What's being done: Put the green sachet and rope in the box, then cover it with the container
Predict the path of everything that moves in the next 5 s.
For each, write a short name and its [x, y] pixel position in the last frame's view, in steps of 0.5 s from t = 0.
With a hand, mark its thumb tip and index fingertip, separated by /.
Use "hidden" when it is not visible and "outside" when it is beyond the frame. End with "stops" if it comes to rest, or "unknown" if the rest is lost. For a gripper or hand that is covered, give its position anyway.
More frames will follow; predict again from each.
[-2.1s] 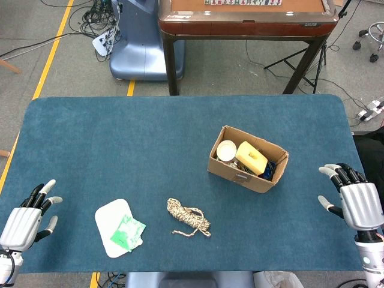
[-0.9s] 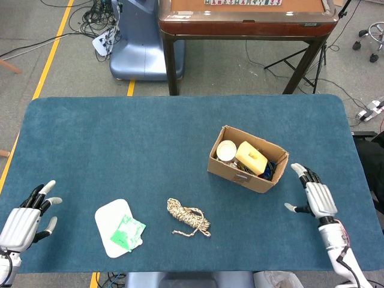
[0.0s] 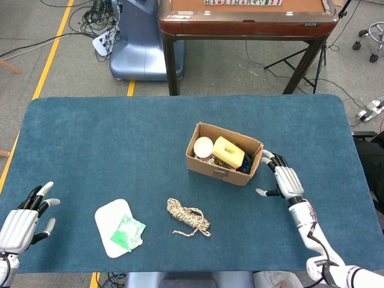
cardboard box with items: [224, 154] [216, 151] [200, 149] [181, 152] [162, 158] [145, 163] [139, 164] stops
left robot hand: [53, 219]/[59, 202] [53, 220]/[58, 202] [51, 220]/[56, 203] [49, 220]/[55, 203] [49, 220]/[55, 203] [49, 220]/[54, 203] [51, 221]/[57, 204] [63, 225]/[69, 208] [81, 233]/[91, 212] [100, 243]/[115, 216] [107, 246]/[121, 220]
right robot hand: [257, 190]/[261, 158] [247, 179]/[253, 150] [230, 176]/[236, 141] [213, 183]/[217, 146] [199, 191]/[198, 153] [189, 201]/[183, 162] [198, 201]/[189, 162] [237, 197]/[228, 157] [271, 200]/[267, 158] [295, 207]/[297, 162] [300, 209]/[303, 164]

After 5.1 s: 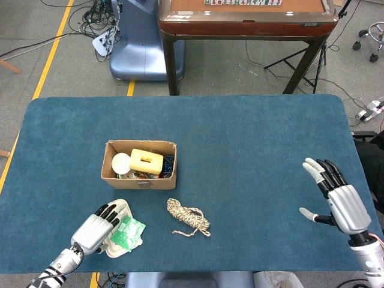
green sachet: [128, 233] [128, 233] [129, 234] [130, 234] [130, 234] [128, 235] [124, 236] [123, 239] [120, 235] [106, 219] [108, 197]
white container lid: [118, 229] [118, 229] [117, 230] [115, 232] [115, 233] [112, 235] [107, 238] stops
left robot hand: [108, 246]/[122, 221] [115, 245]/[133, 217] [117, 244]/[134, 219] [117, 243]/[134, 220] [118, 241]/[133, 222] [120, 239]/[131, 226] [122, 238]/[128, 231] [122, 237]/[126, 233] [121, 233]/[124, 229] [108, 215]/[111, 211] [108, 192]/[112, 187]

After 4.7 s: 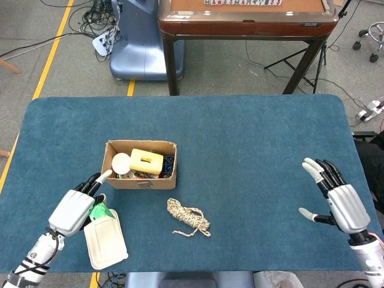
green sachet: [100, 211] [113, 188] [125, 169] [131, 160] [132, 166] [136, 161] [139, 162] [144, 164] stops
left robot hand: [101, 207]/[104, 202] [113, 182]/[117, 177] [128, 171]/[136, 156] [135, 169]/[145, 139] [133, 178]/[143, 138] [134, 172]/[144, 129] [139, 175]/[148, 133] [134, 188]/[146, 147] [120, 209]/[135, 171] [107, 228]/[126, 193] [111, 239]/[133, 209]
right robot hand: [299, 209]/[303, 164] [299, 209]/[302, 164] [301, 209]/[304, 163] [301, 209]/[305, 163] [300, 209]/[303, 163] [300, 209]/[303, 163] [300, 209]/[302, 163] [299, 209]/[302, 163] [300, 208]/[303, 163] [301, 208]/[303, 163] [306, 207]/[312, 160]

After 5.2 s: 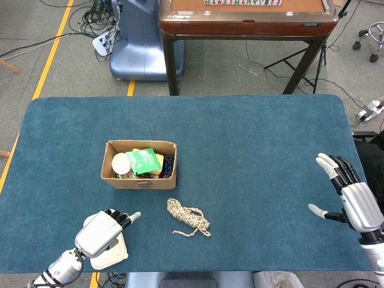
beige rope bundle: [188, 217] [188, 217] [188, 217] [188, 217] [188, 217] [187, 218] [180, 219] [171, 221] stops
left robot hand: [118, 241]/[140, 214] [140, 232]/[159, 215] [151, 228]/[166, 218] [163, 229]/[178, 219] [173, 228]/[188, 217] [173, 224]/[186, 213] [165, 224]/[171, 217] [156, 224]/[159, 218] [163, 223]/[171, 213] [170, 224]/[183, 210] [172, 224]/[182, 211]
right robot hand: [309, 206]/[317, 159] [328, 202]/[348, 154] [345, 203]/[374, 154] [358, 204]/[383, 156] [367, 205]/[383, 157] outside [381, 203]/[383, 156] [378, 201]/[383, 155] [378, 201]/[383, 154] outside outside

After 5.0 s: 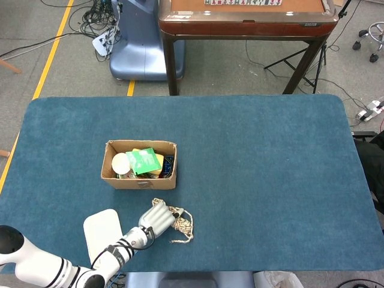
beige rope bundle: [172, 220] [173, 220] [166, 223] [162, 224] [158, 223] [153, 222] [145, 220] [129, 212] [107, 202] [104, 187] [123, 172]
left robot hand: [172, 224]/[182, 211] [172, 224]/[180, 213] [168, 224]/[174, 217] [164, 224]/[169, 218] [160, 223]/[164, 216] [155, 222]/[159, 216] [147, 219]/[151, 213] [129, 212]/[133, 206] [105, 203]/[109, 196] [101, 189]/[106, 180] [118, 176]/[125, 164]
right robot hand: outside outside outside outside [383, 200]/[383, 153] [382, 199]/[383, 152] [379, 198]/[383, 152] [376, 197]/[383, 150] [372, 196]/[383, 149] [368, 196]/[383, 148] [366, 196]/[383, 148]

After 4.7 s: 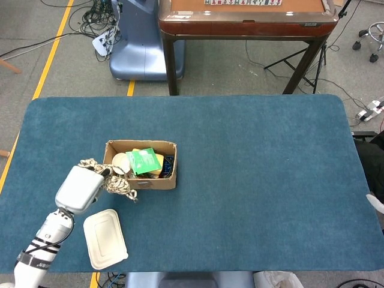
beige rope bundle: [108, 179] [133, 168] [148, 159] [151, 156] stops
left robot hand: [104, 181]/[110, 172] [127, 172]/[134, 159] [136, 169]/[147, 143] [129, 172]/[141, 141] [110, 186]/[123, 155] [89, 206]/[103, 175] [86, 226]/[100, 206] [89, 244]/[104, 224] [94, 247]/[111, 224] [94, 248]/[112, 224] [90, 249]/[109, 225]
right robot hand: [367, 196]/[383, 148] [365, 196]/[383, 148] [365, 196]/[383, 148] [363, 196]/[383, 148] [359, 195]/[383, 147] [353, 194]/[383, 146] [352, 194]/[383, 145] [350, 193]/[382, 146] [348, 193]/[379, 146] stops

